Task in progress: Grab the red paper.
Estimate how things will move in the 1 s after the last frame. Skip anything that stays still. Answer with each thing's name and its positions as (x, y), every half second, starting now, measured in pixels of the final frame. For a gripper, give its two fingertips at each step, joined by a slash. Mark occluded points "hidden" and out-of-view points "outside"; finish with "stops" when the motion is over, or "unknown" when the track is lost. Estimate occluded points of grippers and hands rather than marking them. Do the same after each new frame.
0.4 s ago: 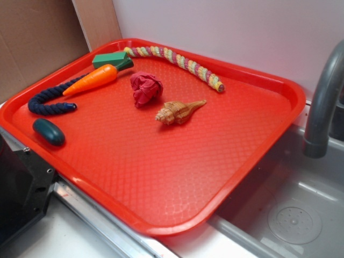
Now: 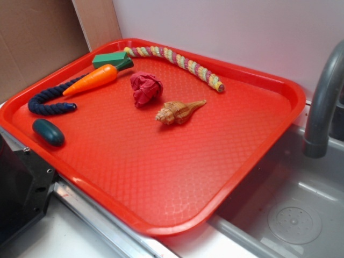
robot's right gripper: outside (99, 16)/(118, 31) (144, 70)/(157, 89)

